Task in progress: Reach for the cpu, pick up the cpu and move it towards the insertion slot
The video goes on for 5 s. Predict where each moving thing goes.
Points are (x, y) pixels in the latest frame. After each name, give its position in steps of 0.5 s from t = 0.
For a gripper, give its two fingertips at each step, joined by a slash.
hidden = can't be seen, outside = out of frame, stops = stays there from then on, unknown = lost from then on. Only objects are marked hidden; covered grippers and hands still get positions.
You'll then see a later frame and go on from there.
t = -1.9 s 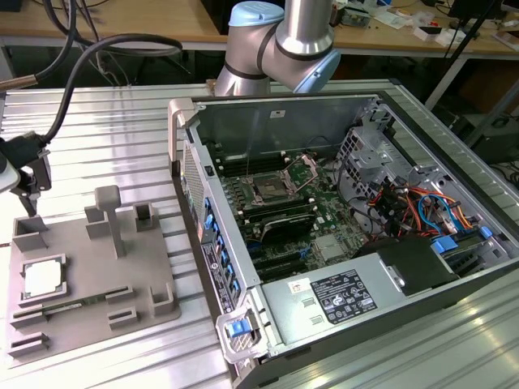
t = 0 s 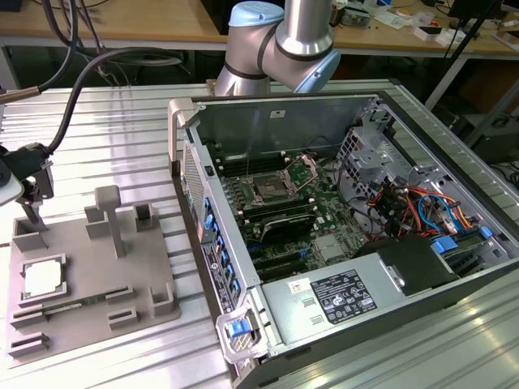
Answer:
gripper: (37, 222)/outside (38, 225)/outside (38, 227)/outside (39, 228)/outside (39, 228)/outside (39, 229)/outside (40, 231)/outside (41, 232)/outside (41, 232)/outside (41, 232)/outside (54, 255)/outside

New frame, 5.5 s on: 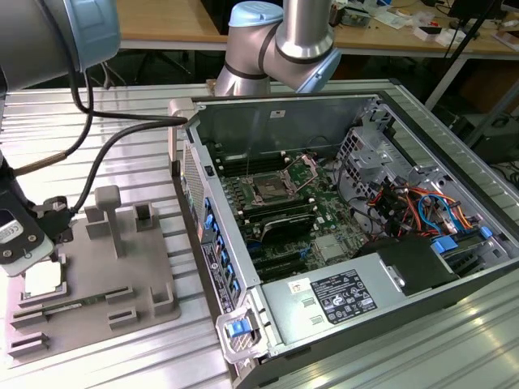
gripper: (57, 259)/outside (61, 262)/(1, 276) (64, 266)/(5, 280) (66, 270)/(9, 284) (69, 272)/(13, 286) (74, 274)/(20, 287) (73, 276)/(24, 288) (71, 277)/(29, 288) stops

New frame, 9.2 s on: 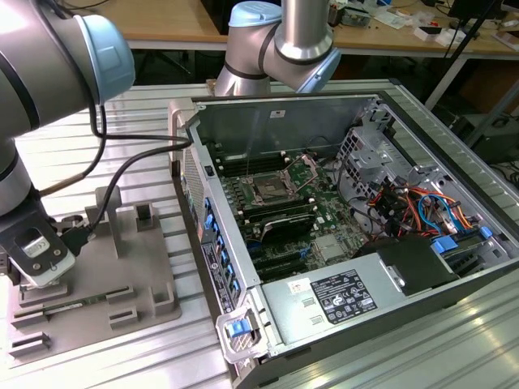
square silver CPU: (39, 271) (38, 270) (37, 269) (36, 268) (36, 267) (35, 266) (34, 264) (33, 262) (32, 261) stops
gripper: (65, 272)/(28, 281) (64, 271)/(27, 280) (63, 270)/(26, 279) (63, 268)/(25, 278) (62, 267)/(24, 277) (61, 266)/(23, 275) (60, 264)/(22, 274) (60, 263)/(21, 272) (59, 262)/(20, 271) stops

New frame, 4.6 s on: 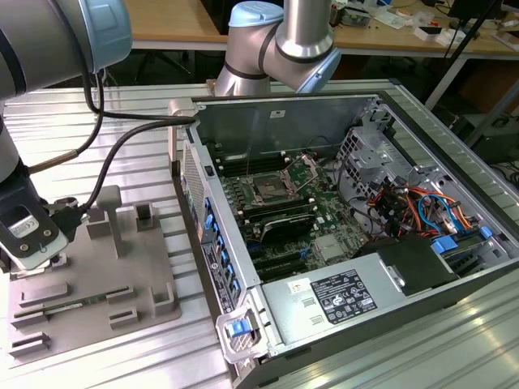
square silver CPU: (31, 259) (30, 258) (29, 257) (28, 255) (27, 254) (26, 252) (25, 250) (23, 248) (22, 246) (20, 244) (19, 241)
gripper: (58, 260)/(18, 269) (57, 258)/(17, 268) (56, 257)/(16, 266) (56, 256)/(15, 265) (55, 255)/(15, 264) (55, 254)/(14, 263) (54, 252)/(12, 261) (53, 250)/(11, 260) (51, 248)/(9, 257) (50, 246)/(7, 255) (49, 244)/(5, 253)

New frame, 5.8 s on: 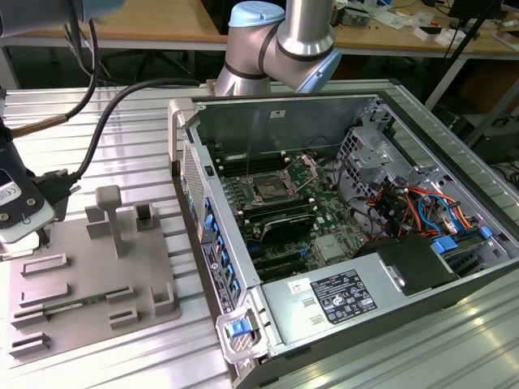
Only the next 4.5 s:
square silver CPU: (18, 240) (16, 237) (14, 234) (12, 232) (11, 229) (10, 227) (8, 224) (6, 221) (4, 216) (2, 212)
gripper: (48, 242)/(4, 252) (47, 240)/(3, 250) (45, 237)/(0, 247) (43, 235)/outside (42, 233)/outside (41, 231)/outside (40, 228)/outside (39, 226)/outside (36, 222)/outside (34, 219)/outside

